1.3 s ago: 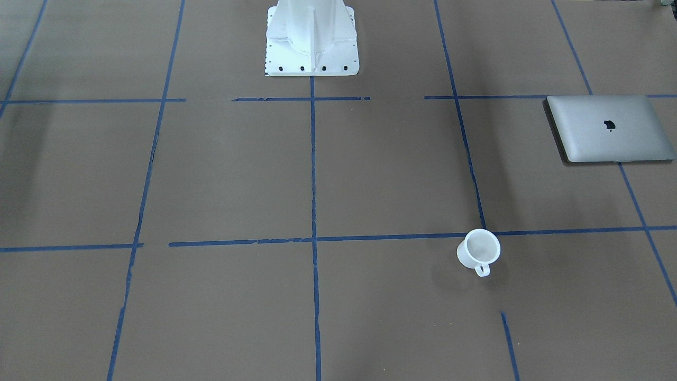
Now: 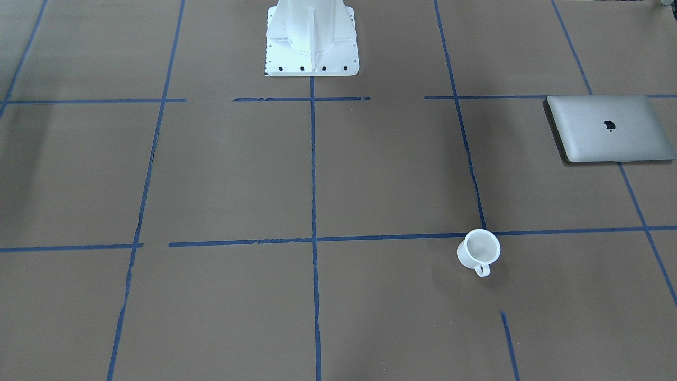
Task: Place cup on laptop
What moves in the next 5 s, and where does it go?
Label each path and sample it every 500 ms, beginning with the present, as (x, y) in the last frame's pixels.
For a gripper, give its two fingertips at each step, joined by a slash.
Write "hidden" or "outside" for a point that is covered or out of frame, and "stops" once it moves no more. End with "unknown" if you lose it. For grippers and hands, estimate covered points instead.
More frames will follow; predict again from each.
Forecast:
white cup with handle: (479, 251) (479, 251) (479, 251) (479, 251) (479, 251) (479, 251) (477, 245) (473, 237) (515, 220) (557, 203) (599, 183)
robot's left gripper: outside outside (633, 239)/(587, 234) (533, 248)/(493, 247) (503, 264)/(464, 266) (496, 269)/(458, 271) (490, 266)/(457, 268) (472, 262)/(466, 263) (480, 265)/(474, 265) (531, 267)/(524, 268) (605, 216)/(597, 215)

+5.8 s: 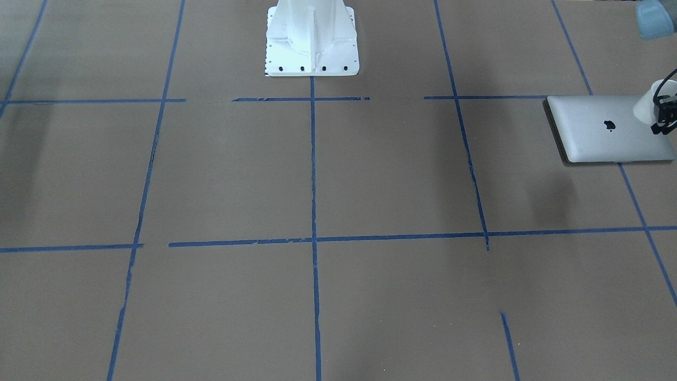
white cup with handle: (658, 105) (663, 108) (650, 112) (635, 115) (630, 116) (627, 117) stops
robot's left gripper: (660, 134)/(653, 134) (669, 133)/(662, 133) (654, 138)/(648, 138) (637, 140)/(631, 140) (628, 141)/(623, 141) (627, 141)/(621, 141) (627, 141)/(619, 140) (638, 142)/(610, 141) (658, 144)/(625, 140) outside outside

